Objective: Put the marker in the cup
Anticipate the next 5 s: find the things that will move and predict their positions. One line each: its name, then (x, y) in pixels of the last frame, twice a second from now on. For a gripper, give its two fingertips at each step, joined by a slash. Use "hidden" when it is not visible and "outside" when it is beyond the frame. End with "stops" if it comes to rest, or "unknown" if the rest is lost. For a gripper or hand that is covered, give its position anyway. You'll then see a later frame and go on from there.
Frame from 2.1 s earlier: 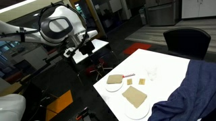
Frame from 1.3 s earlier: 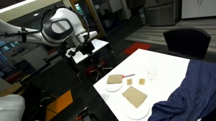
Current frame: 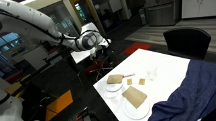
marker with red cap: (129, 76) (129, 76) (129, 76) (129, 76) (129, 76) (129, 76) (129, 76) (129, 76) (129, 76) (127, 74) (125, 70)
gripper: (113, 64)/(110, 59) (119, 67)/(117, 61) (123, 70)/(122, 65) (126, 73)/(124, 68) (127, 73)/(125, 68) (126, 73)/(125, 68) (127, 75)/(125, 70) (128, 77)/(127, 71) (129, 76)/(128, 73) (127, 75)/(126, 74) (125, 71)/(125, 69)

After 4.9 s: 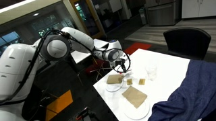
marker with red cap: (126, 72) (125, 66) (125, 61) (125, 57) (128, 55) (135, 53) (139, 53) (144, 55) (149, 55) (151, 58) (154, 60)
gripper: (126, 72)/(125, 71) (125, 66)/(124, 65) (125, 60)/(125, 60) (125, 58)/(124, 57) (128, 56)/(128, 55) (134, 54)/(134, 53) (138, 55)/(139, 53) (143, 57)/(143, 55) (148, 58)/(149, 56) (152, 60)/(153, 58) (153, 61)/(154, 59)

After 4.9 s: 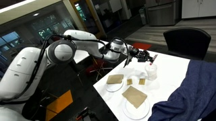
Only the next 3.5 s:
marker with red cap: (154, 59) (154, 62) (153, 64) (152, 68) (152, 72) stops
gripper: (153, 61)/(154, 59) (153, 63)/(154, 61) (152, 65)/(153, 64) (151, 68)/(153, 63) (149, 68)/(153, 61) (148, 62)/(151, 54) (141, 52)/(146, 45) (132, 49)/(140, 41)

